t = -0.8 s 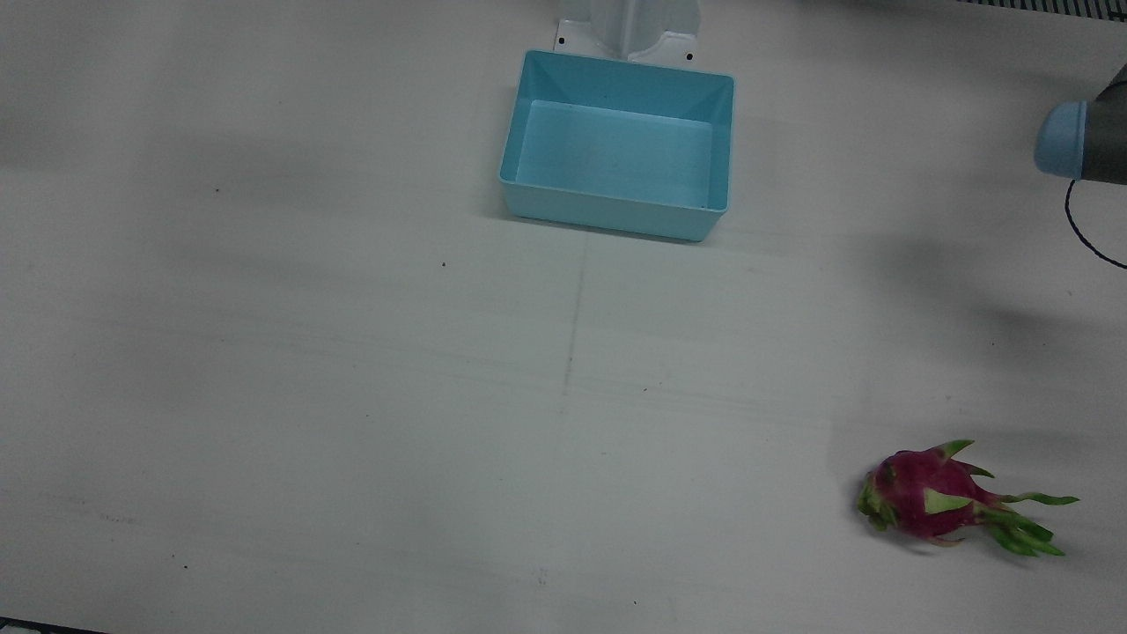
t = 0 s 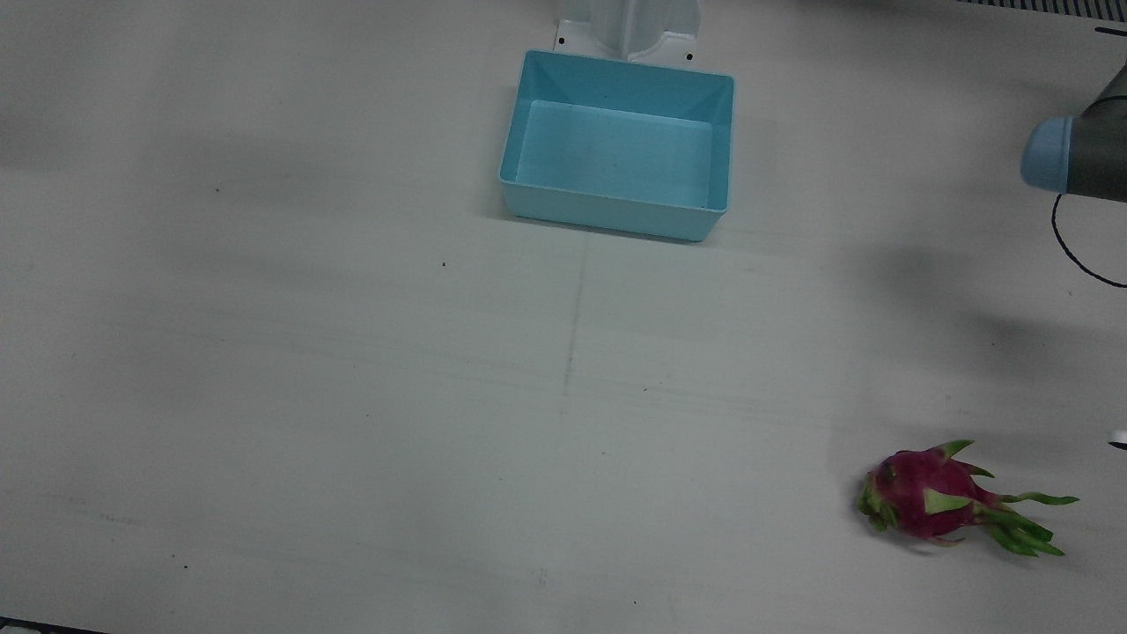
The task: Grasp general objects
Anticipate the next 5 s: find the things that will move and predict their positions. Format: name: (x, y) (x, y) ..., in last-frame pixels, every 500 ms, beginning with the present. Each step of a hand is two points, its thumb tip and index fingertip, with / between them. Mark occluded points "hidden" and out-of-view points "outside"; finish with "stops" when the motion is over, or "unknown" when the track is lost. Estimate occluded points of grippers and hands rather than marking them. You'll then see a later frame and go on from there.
white five-fingered robot hand: (1111, 440)/(1125, 549) (1080, 403)/(1125, 516) (1040, 384)/(1103, 501) (980, 408)/(1025, 527) (919, 432)/(947, 553) (916, 429)/(933, 548) (944, 413)/(955, 528) (944, 424)/(960, 536) (943, 436)/(963, 545) stops

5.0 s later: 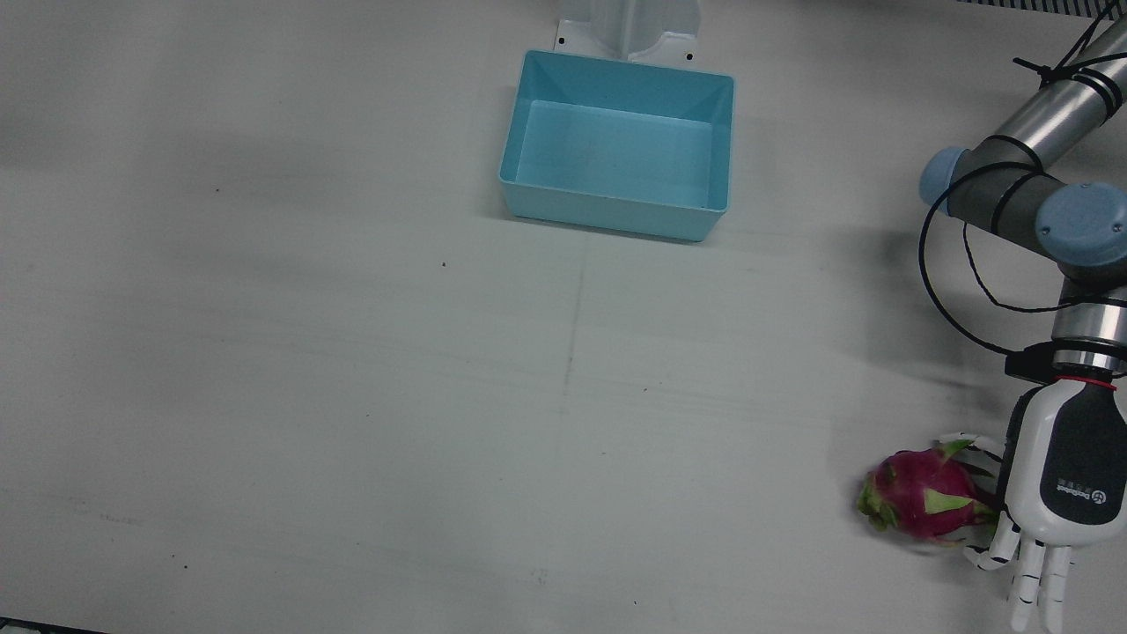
pink dragon fruit: (940, 495) (928, 489) (916, 484) (908, 480) (936, 493) (947, 470) (935, 394) (922, 319) (856, 242) (739, 164) (622, 86)
white five-fingered robot hand: (937, 440)/(965, 549) (914, 438)/(952, 539) (892, 435)/(938, 529) (874, 434)/(929, 521) (897, 446)/(962, 532) (914, 423)/(972, 512) (921, 349)/(950, 445) (929, 276)/(928, 378) (875, 202)/(854, 304) (760, 127)/(728, 222) (645, 52)/(602, 139)

